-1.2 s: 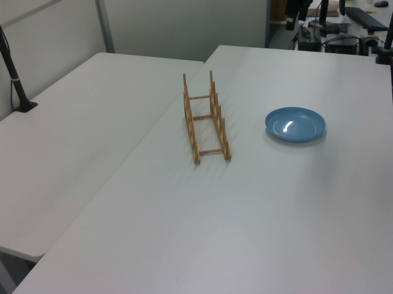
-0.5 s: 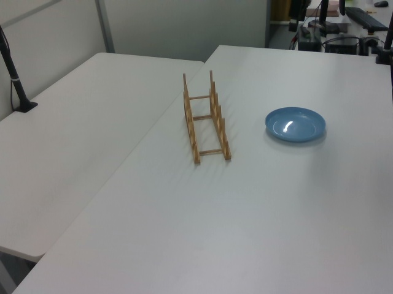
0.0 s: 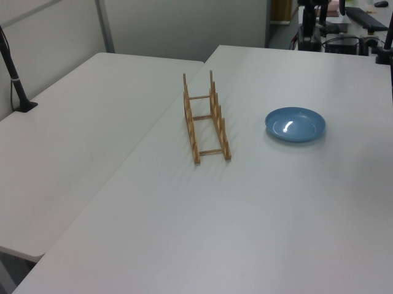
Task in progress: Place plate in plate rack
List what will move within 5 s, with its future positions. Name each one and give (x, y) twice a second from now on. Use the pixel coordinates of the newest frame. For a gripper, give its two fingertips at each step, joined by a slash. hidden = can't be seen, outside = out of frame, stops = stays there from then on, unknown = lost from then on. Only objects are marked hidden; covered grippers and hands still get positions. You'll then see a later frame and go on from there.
blue plate: (295, 124) (295, 124) (295, 124) (295, 125) (287, 124) (276, 102) (259, 72) (241, 52) (224, 58) (211, 75) (202, 90)
gripper: (306, 35)/(306, 46) (301, 70)/(299, 81) (297, 98)/(293, 109) (296, 111)/(292, 121) (292, 113)/(291, 114) (285, 87)/(284, 87) (272, 54)/(272, 55) (249, 24)/(248, 25) (237, 27)/(236, 28) (223, 48)/(223, 49) (215, 62)/(215, 64)

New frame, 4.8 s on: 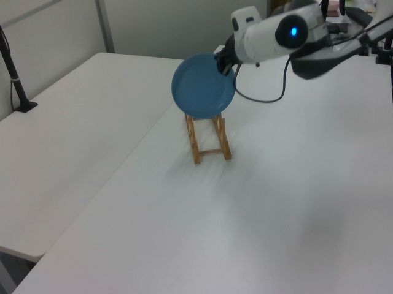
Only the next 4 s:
blue plate: (204, 86) (200, 97) (203, 106) (206, 110) stops
gripper: (218, 56)/(217, 58) (214, 69)/(213, 71) (214, 73)/(212, 78) (219, 62)/(209, 83) (231, 49)/(214, 69) (252, 50)/(230, 64) (286, 44)/(262, 51) (306, 39)/(285, 46) (301, 32)/(293, 42)

